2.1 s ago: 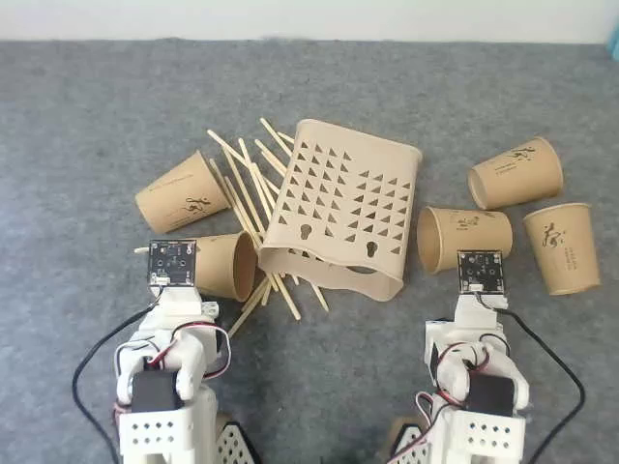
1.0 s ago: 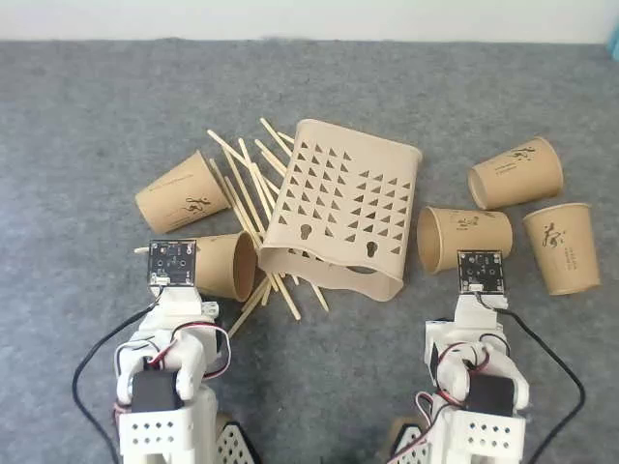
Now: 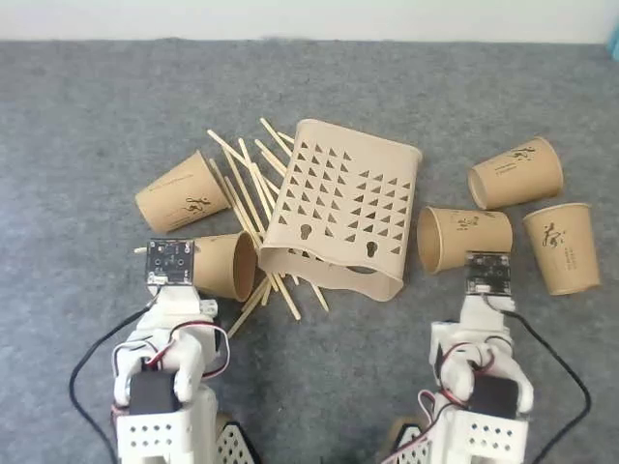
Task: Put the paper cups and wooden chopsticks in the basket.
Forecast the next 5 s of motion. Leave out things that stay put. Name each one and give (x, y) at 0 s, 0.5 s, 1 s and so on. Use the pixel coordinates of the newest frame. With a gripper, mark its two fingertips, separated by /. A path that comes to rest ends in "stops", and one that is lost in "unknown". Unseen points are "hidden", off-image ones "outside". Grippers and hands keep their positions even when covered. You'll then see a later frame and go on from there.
beige plastic basket: (340, 210) (340, 210) (340, 210) (342, 206) (345, 199) (347, 192) (342, 155) (346, 103) (315, 100) (290, 98) (291, 102)
pile of wooden chopsticks: (268, 224) (268, 224) (268, 224) (269, 224) (270, 224) (271, 223) (277, 231) stops
left gripper: (183, 313)/(197, 313) (193, 273)/(213, 265) (232, 261)/(272, 268) (250, 244)/(287, 253) (256, 231)/(281, 234) (261, 218)/(274, 215) (255, 148)/(267, 146) (263, 98)/(277, 95) (239, 79)/(253, 75) (218, 64)/(238, 57) (201, 68)/(249, 51)
right gripper: (472, 328)/(458, 327) (493, 332)/(481, 328) stops

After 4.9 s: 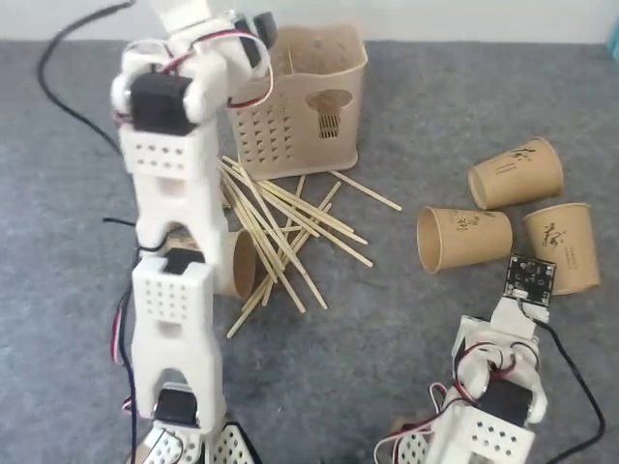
left gripper: (208, 64)/(255, 46) (174, 85)/(222, 68) (146, 167)/(187, 157) (127, 224)/(160, 212) (119, 227)/(145, 215) (115, 229)/(137, 217) stops
right gripper: (493, 332)/(481, 328) (493, 332)/(481, 328) (492, 329)/(479, 328) (476, 303)/(462, 307) (440, 243)/(422, 249) (413, 206)/(394, 215) (402, 205)/(384, 217) (397, 203)/(382, 215) (394, 198)/(385, 208) (376, 206)/(368, 214) (368, 209)/(361, 216)

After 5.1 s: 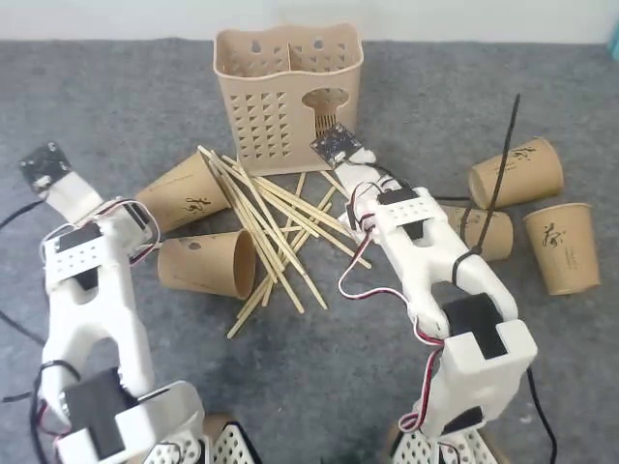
wooden chopstick: (337, 186) (340, 189) (343, 193) (355, 215) (350, 243) (345, 272) (343, 283) stops
right gripper: (368, 209)/(360, 217) (368, 213)/(361, 221) (369, 218)/(361, 225) (375, 240)/(368, 246) (387, 239)/(366, 241) (398, 237)/(365, 236) (378, 219)/(344, 218) (337, 208)/(311, 211) (315, 205)/(290, 207) (306, 208)/(284, 210) (302, 212)/(288, 214)

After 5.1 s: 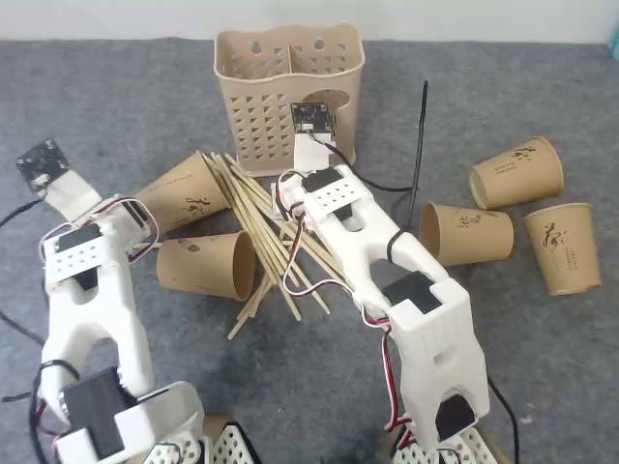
beige plastic basket: (290, 100) (293, 102) (295, 104) (296, 105) (296, 105) (294, 106) (291, 107) (287, 108) (304, 104) (327, 100) (326, 113)
brown paper cup: (207, 265) (205, 274) (203, 281) stops
wooden chopstick: (341, 285) (336, 298) (334, 304) (334, 304) (334, 304) (334, 304) (334, 304) (334, 303) stops
right gripper: (302, 213)/(289, 215) (299, 227)/(286, 230) (320, 216)/(305, 217) (369, 168)/(349, 166) (402, 106)/(377, 99) (395, 85)/(367, 76) (377, 86)/(353, 78) (363, 88)/(347, 83) (373, 96)/(362, 92) (400, 102)/(390, 98) (399, 107)/(389, 103)

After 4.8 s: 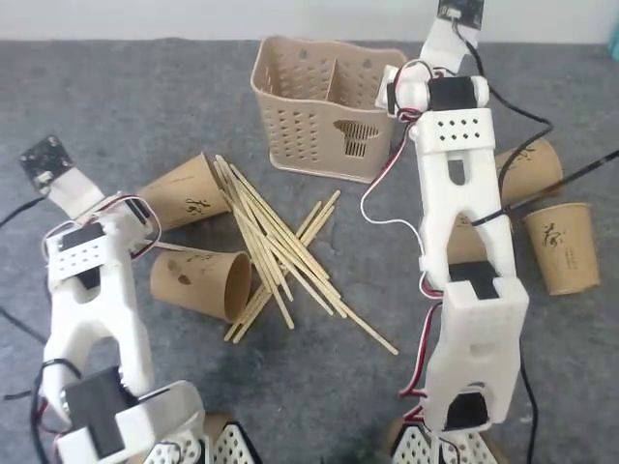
beige plastic basket: (329, 109) (322, 119) (323, 124) (333, 122) stops
brown paper cup: (465, 235) (465, 235) (465, 235) (465, 235) (465, 235) (467, 235) (467, 227) (448, 183) (417, 120) (386, 57) (382, 69)
right gripper: (401, 104)/(391, 101) (397, 110)/(386, 107) (398, 113)/(385, 111) (410, 129)/(392, 127) (426, 169)/(401, 169) (450, 205)/(426, 207) (482, 221)/(467, 220) (481, 186)/(470, 183) (455, 128)/(444, 125) (429, 70)/(418, 67) (423, 76)/(412, 74)

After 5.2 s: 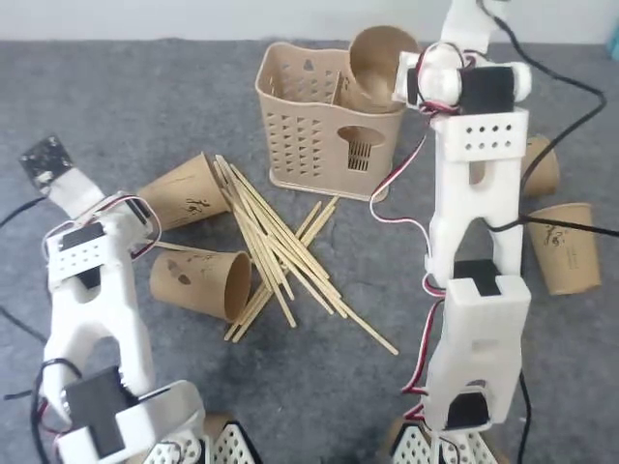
brown paper cup: (381, 73) (368, 102) stops
brown paper cup: (184, 193) (184, 193) (184, 193) (184, 193) (184, 193) (184, 193) (184, 193) (170, 193) (146, 192) (115, 195) (87, 198)
left gripper: (118, 224)/(139, 212) (118, 224)/(139, 212) (119, 225)/(141, 213) (122, 229)/(147, 218) (138, 222)/(164, 212) (162, 206)/(187, 199) (186, 190)/(209, 185) (176, 186)/(195, 182) (145, 189)/(156, 185) (93, 195)/(102, 190) (57, 202)/(67, 196)
right gripper: (421, 79)/(409, 76) (466, 93)/(436, 86) (520, 172)/(492, 163) (520, 249)/(495, 243) (502, 277)/(477, 272) (499, 277)/(475, 273) stops

